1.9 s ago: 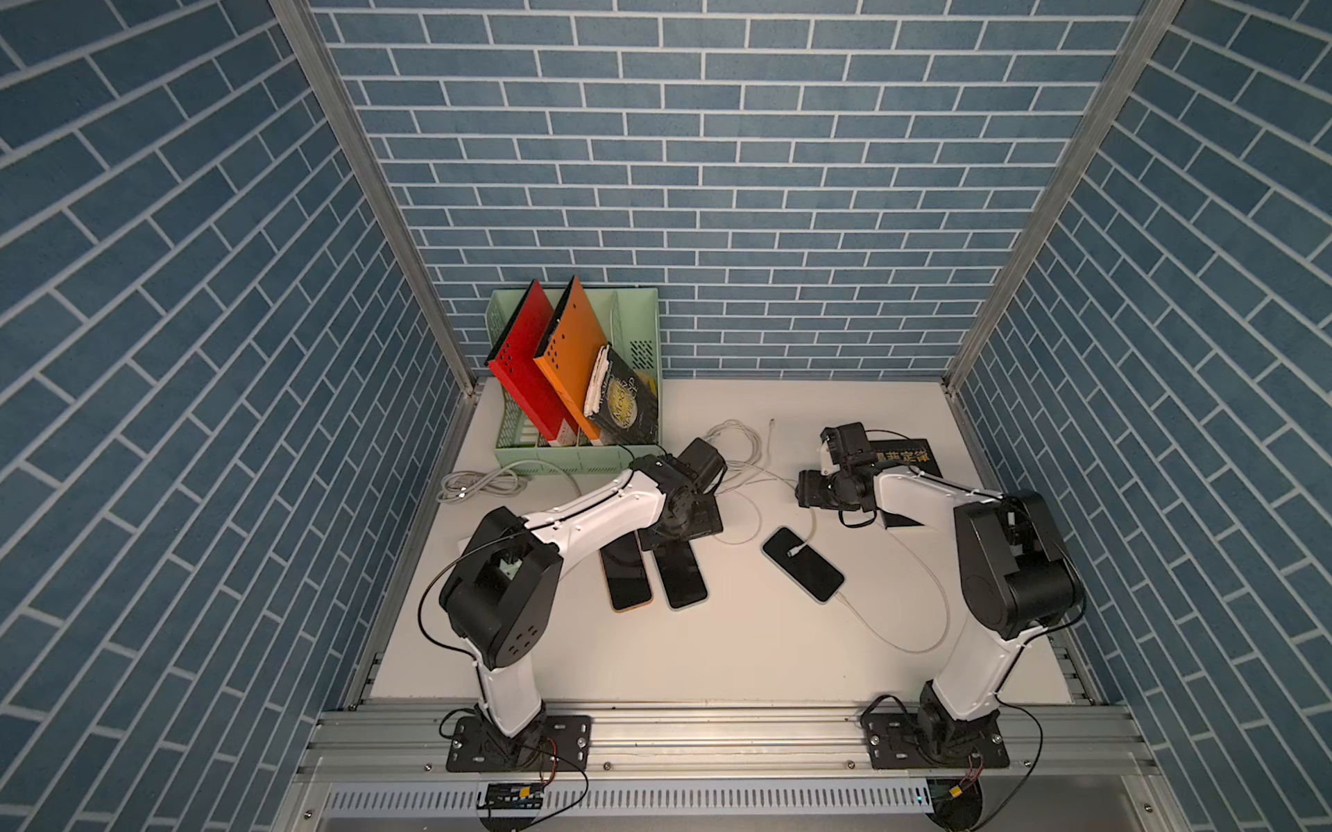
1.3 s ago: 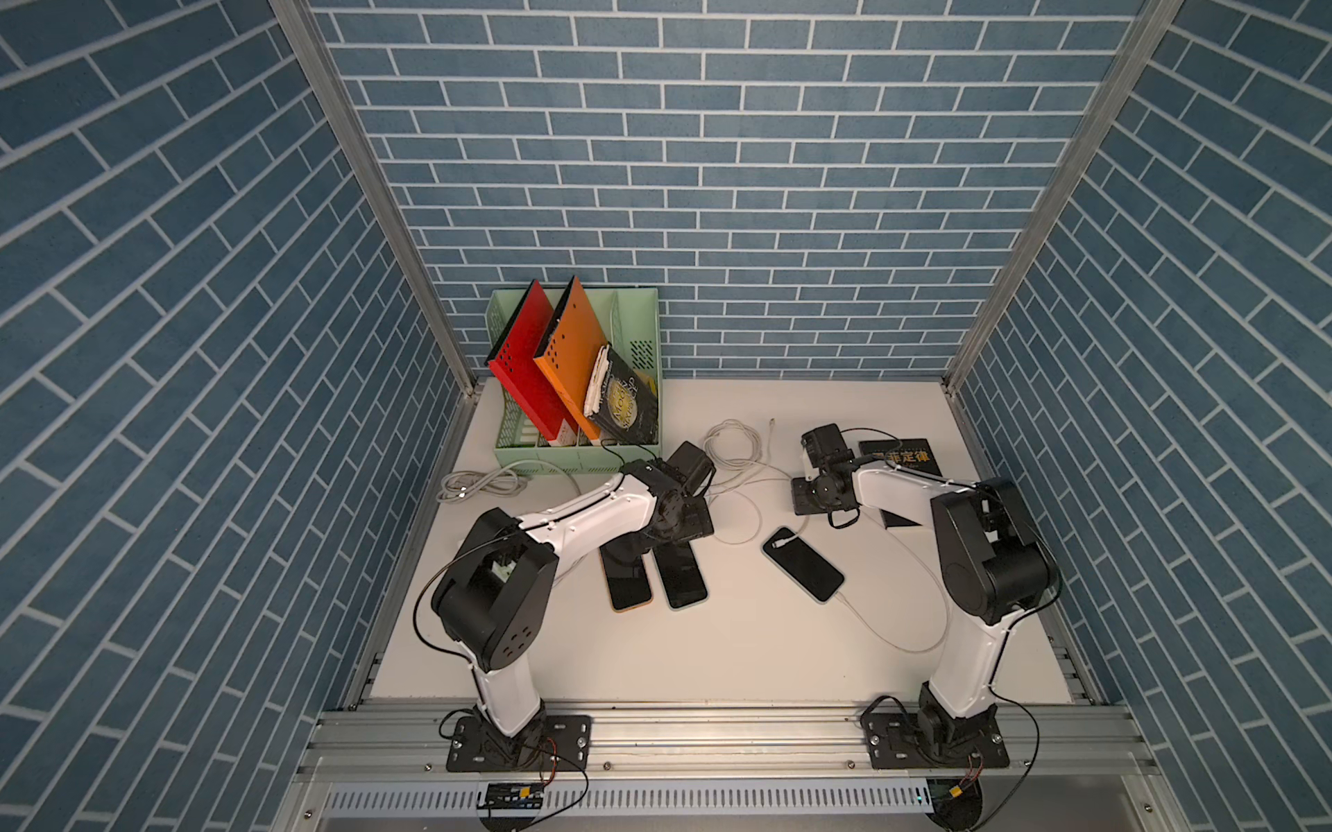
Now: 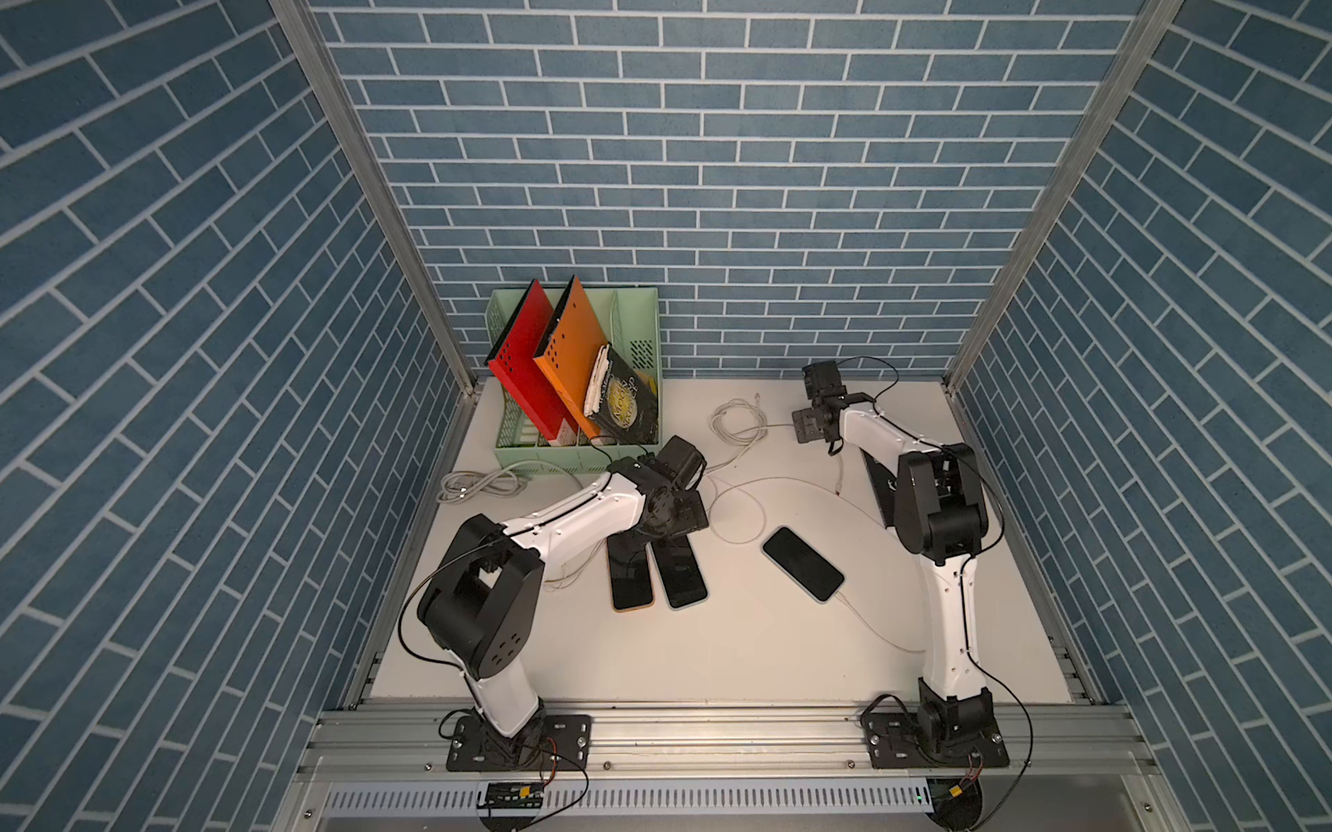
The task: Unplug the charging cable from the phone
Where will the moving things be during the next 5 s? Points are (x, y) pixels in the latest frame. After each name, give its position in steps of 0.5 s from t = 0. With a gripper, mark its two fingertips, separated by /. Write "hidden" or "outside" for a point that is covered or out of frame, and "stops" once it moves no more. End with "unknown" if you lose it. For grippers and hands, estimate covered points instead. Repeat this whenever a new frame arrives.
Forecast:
robot's left gripper: (648, 538)/(696, 522) (587, 552)/(626, 524) (550, 598)/(580, 566) (540, 598)/(565, 570) (518, 574)/(542, 549) (510, 567)/(539, 539) (506, 533)/(541, 496) (592, 532)/(633, 501) (612, 536)/(655, 510) (613, 545)/(658, 525) (611, 548)/(657, 530)
robot's right gripper: (807, 426)/(850, 418) (800, 467)/(848, 463) (799, 493)/(847, 491) (799, 493)/(846, 492) (799, 490)/(847, 489) (798, 497)/(845, 497) (800, 516)/(847, 514) (806, 559)/(853, 563) (779, 575)/(823, 578) (763, 555)/(813, 551) (767, 569)/(817, 560)

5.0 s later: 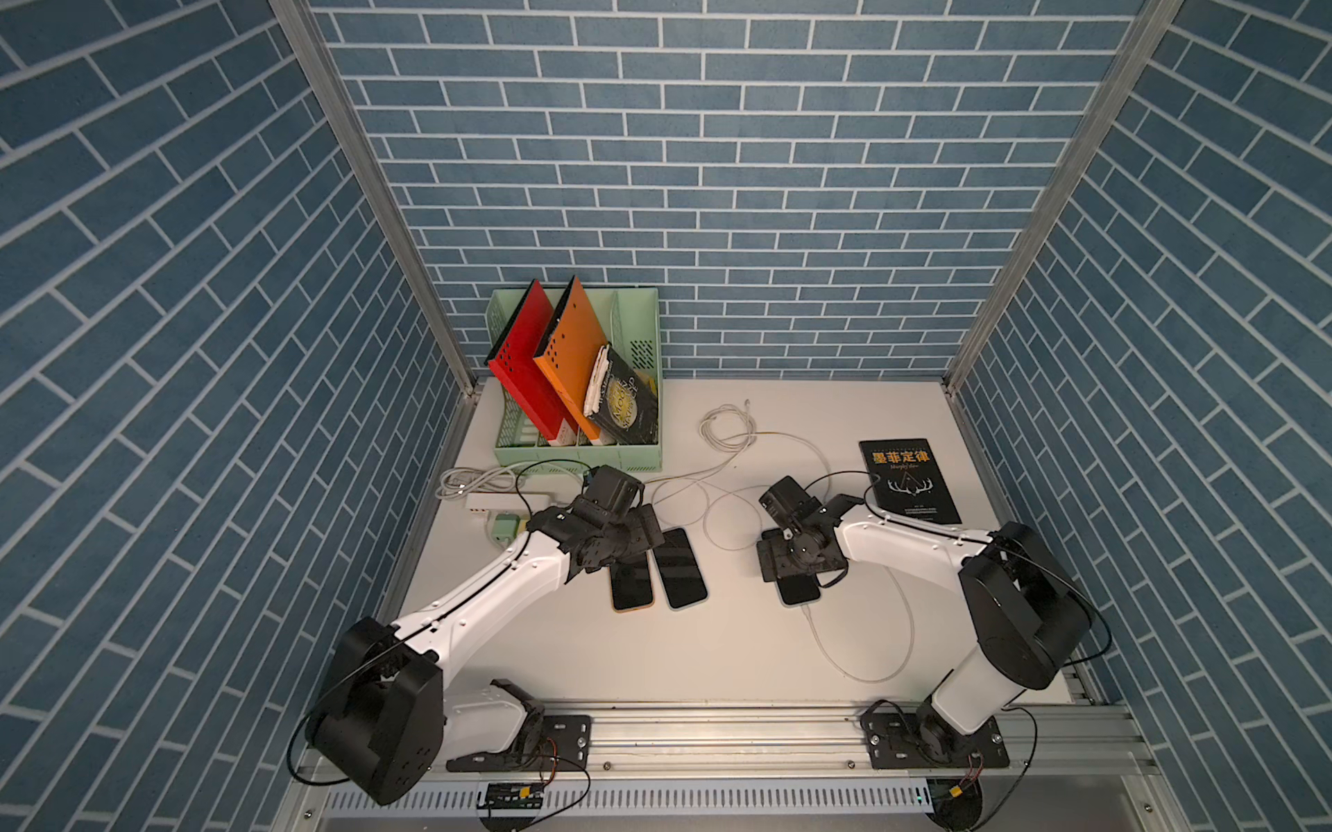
black smartphone: (791, 566) (791, 566) (787, 566) (791, 564) (799, 525) (807, 487) (818, 470) (824, 461) stops
robot's left gripper: (611, 548)/(657, 530) (612, 552)/(658, 534) (614, 552)/(659, 533) (617, 552)/(662, 534) (635, 547)/(678, 532) (686, 529)/(726, 521) (750, 530)/(786, 529) (774, 529)/(806, 530) (790, 526)/(811, 527) (803, 523)/(812, 524) (808, 524)/(810, 525)
robot's right gripper: (767, 569)/(817, 560) (765, 578)/(813, 567) (768, 575)/(805, 567) (772, 571)/(810, 564) (782, 547)/(820, 545) (788, 490)/(827, 496) (803, 463)/(838, 478) stops

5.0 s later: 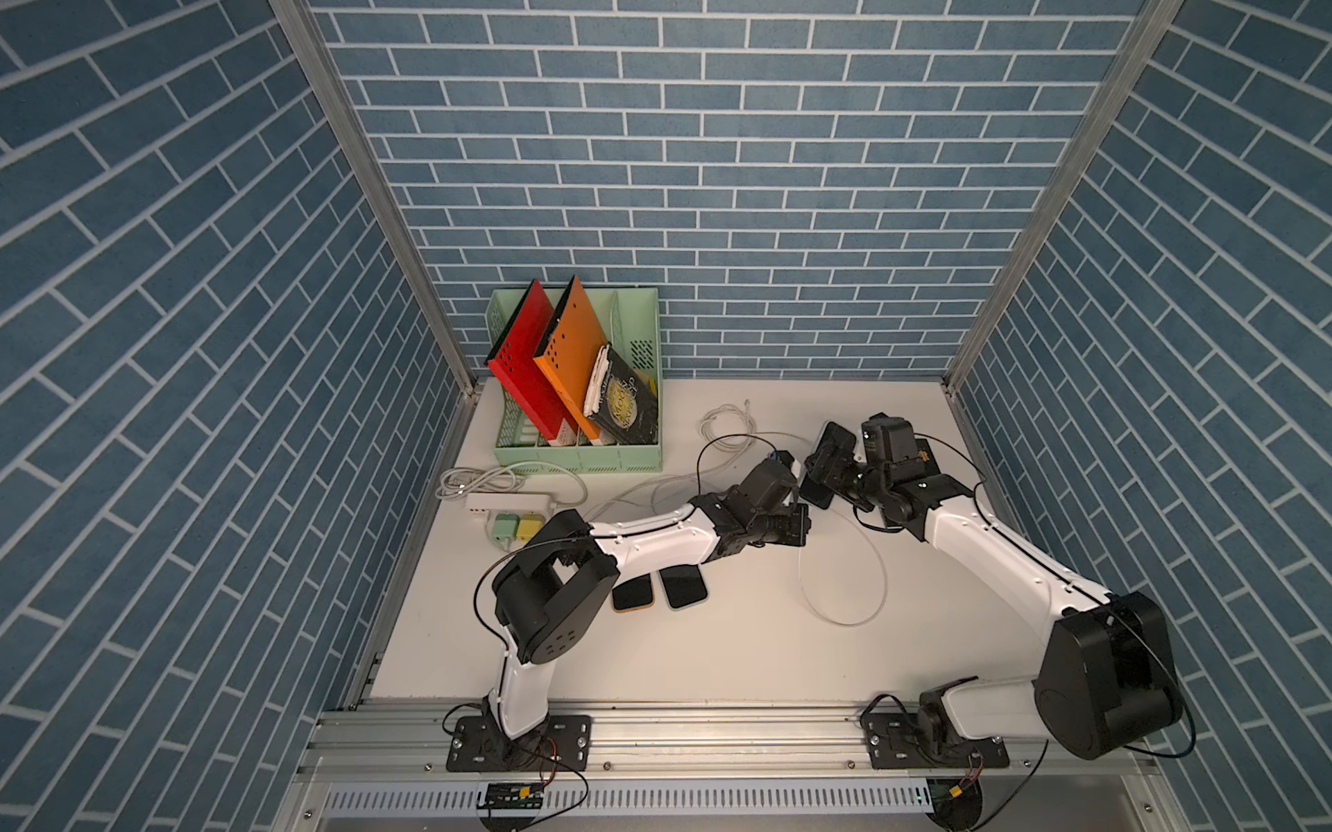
black smartphone: (828, 466) (839, 458) (853, 449) (871, 485) (874, 507) (868, 520) (826, 550) (783, 579) (748, 602) (743, 594) (739, 586)
robot's left gripper: (808, 524)/(810, 525) (808, 525)/(810, 525) (813, 518)/(816, 518) (811, 495)/(813, 495) (805, 476)/(809, 476) (785, 466)/(819, 465) (716, 457)/(756, 451) (650, 506)/(692, 497) (633, 519)/(674, 508) (631, 518)/(672, 507) (628, 504)/(669, 492)
robot's right gripper: (809, 460)/(839, 480) (819, 452)/(849, 473) (834, 442)/(864, 465) (857, 482)/(888, 506) (857, 504)/(890, 526) (846, 517)/(880, 536) (782, 556)/(819, 560) (736, 604)/(774, 597) (731, 610)/(770, 602) (719, 593)/(758, 586) (728, 548)/(778, 547)

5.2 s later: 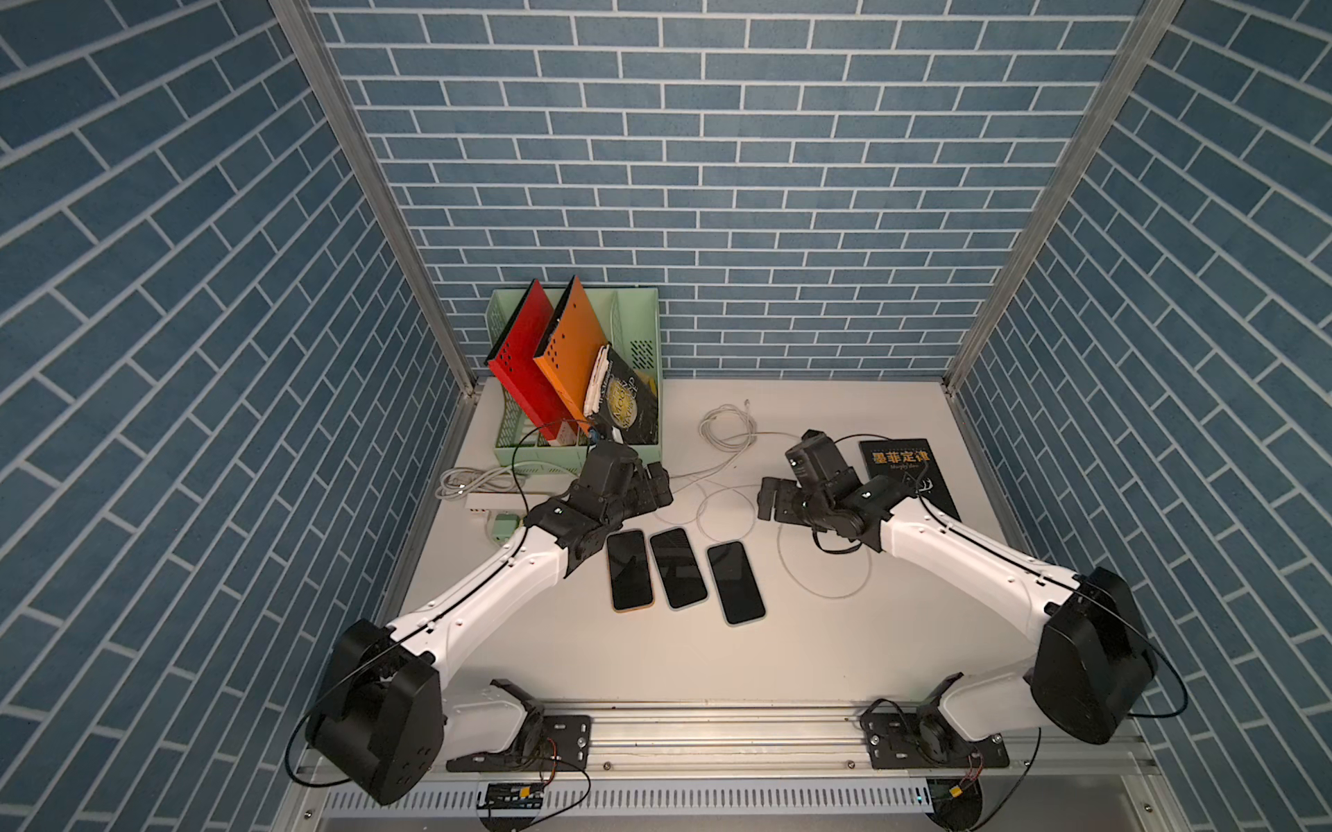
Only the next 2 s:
robot's left gripper: (621, 489)/(667, 475) (522, 462)/(577, 446) (496, 503)/(549, 490) (508, 500)/(561, 491) (506, 495)/(560, 487)
robot's right gripper: (758, 499)/(809, 506) (841, 455)/(895, 465) (890, 476)/(946, 490) (908, 473)/(964, 488) (892, 496)/(946, 504)

